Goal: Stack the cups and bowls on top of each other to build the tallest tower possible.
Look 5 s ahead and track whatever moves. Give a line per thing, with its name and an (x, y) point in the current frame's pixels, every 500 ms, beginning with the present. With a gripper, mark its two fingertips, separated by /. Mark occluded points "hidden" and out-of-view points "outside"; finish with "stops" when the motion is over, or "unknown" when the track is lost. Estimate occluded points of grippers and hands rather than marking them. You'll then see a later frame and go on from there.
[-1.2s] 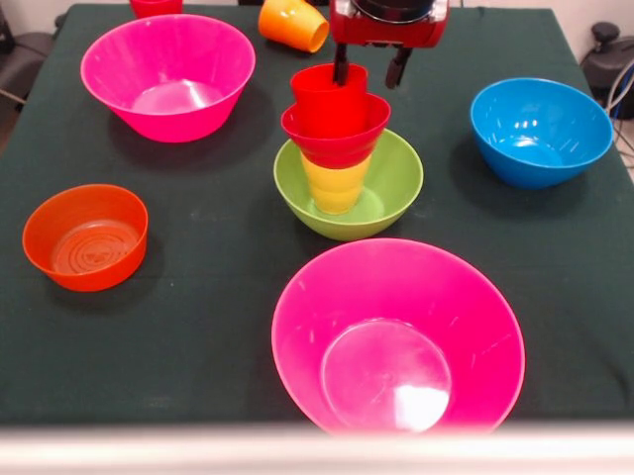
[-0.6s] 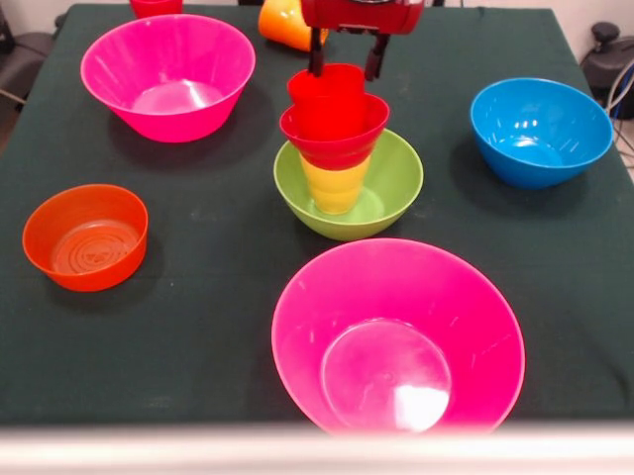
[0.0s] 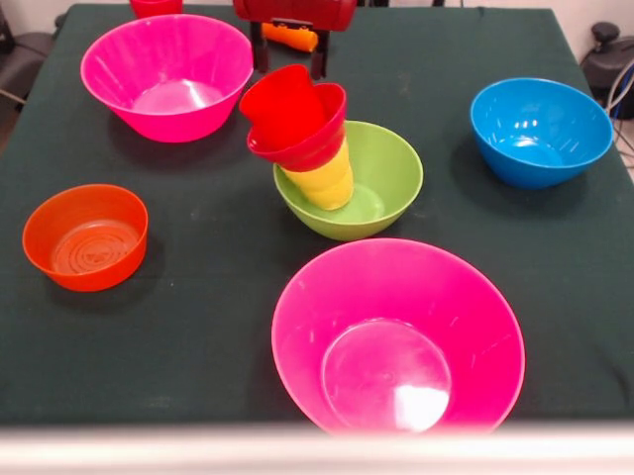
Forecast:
red cup: (284, 108) (274, 125) (271, 137) (269, 130) (269, 128) (270, 131) (272, 119) (308, 91) (328, 81) (341, 80) (366, 87)
small red bowl: (299, 129) (295, 142) (295, 150) (294, 141) (295, 141) (295, 144) (296, 138) (318, 121) (333, 113) (340, 112) (352, 114)
yellow cup: (319, 172) (319, 180) (321, 185) (319, 180) (319, 179) (320, 182) (319, 180) (328, 173) (335, 169) stops
gripper: (312, 78)/(270, 73) (319, 80)/(277, 76) (328, 81)/(286, 77) (331, 83)/(288, 80) (324, 85)/(282, 82) (328, 92)/(288, 90) (366, 112)/(327, 112) (410, 113)/(372, 116) (419, 114)/(381, 117) (419, 119)/(381, 121) (414, 153)/(377, 156)

